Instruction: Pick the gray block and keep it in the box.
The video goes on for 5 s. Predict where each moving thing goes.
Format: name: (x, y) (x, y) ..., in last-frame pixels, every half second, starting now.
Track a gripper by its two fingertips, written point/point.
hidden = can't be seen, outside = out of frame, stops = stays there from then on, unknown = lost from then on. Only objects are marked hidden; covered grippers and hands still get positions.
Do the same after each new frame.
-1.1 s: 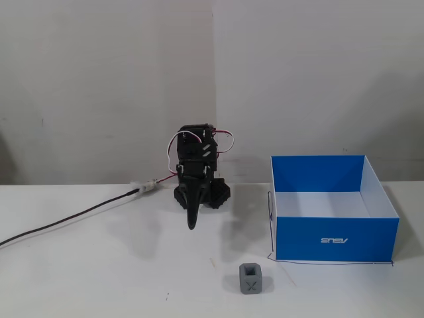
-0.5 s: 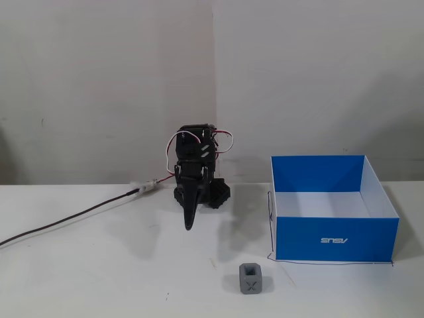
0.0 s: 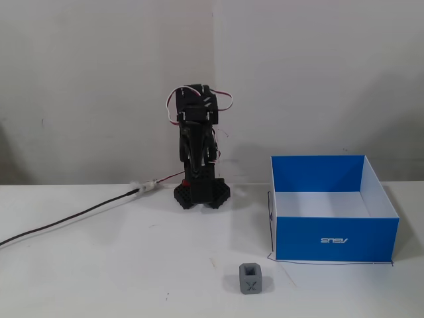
gray block: (250, 278) (250, 278) (250, 278) (250, 278) (254, 267) (273, 211) (292, 155) (320, 159) (355, 203) (362, 212) (362, 212)
gripper: (199, 175)/(199, 175) (225, 211)/(228, 206) (248, 245)/(256, 253) (239, 267)/(245, 285) (250, 276)/(255, 287) (241, 256)/(243, 262) (290, 155)/(296, 150) (302, 149)/(318, 136) (244, 190)/(244, 190) (181, 233)/(181, 233) (194, 230)/(194, 229)

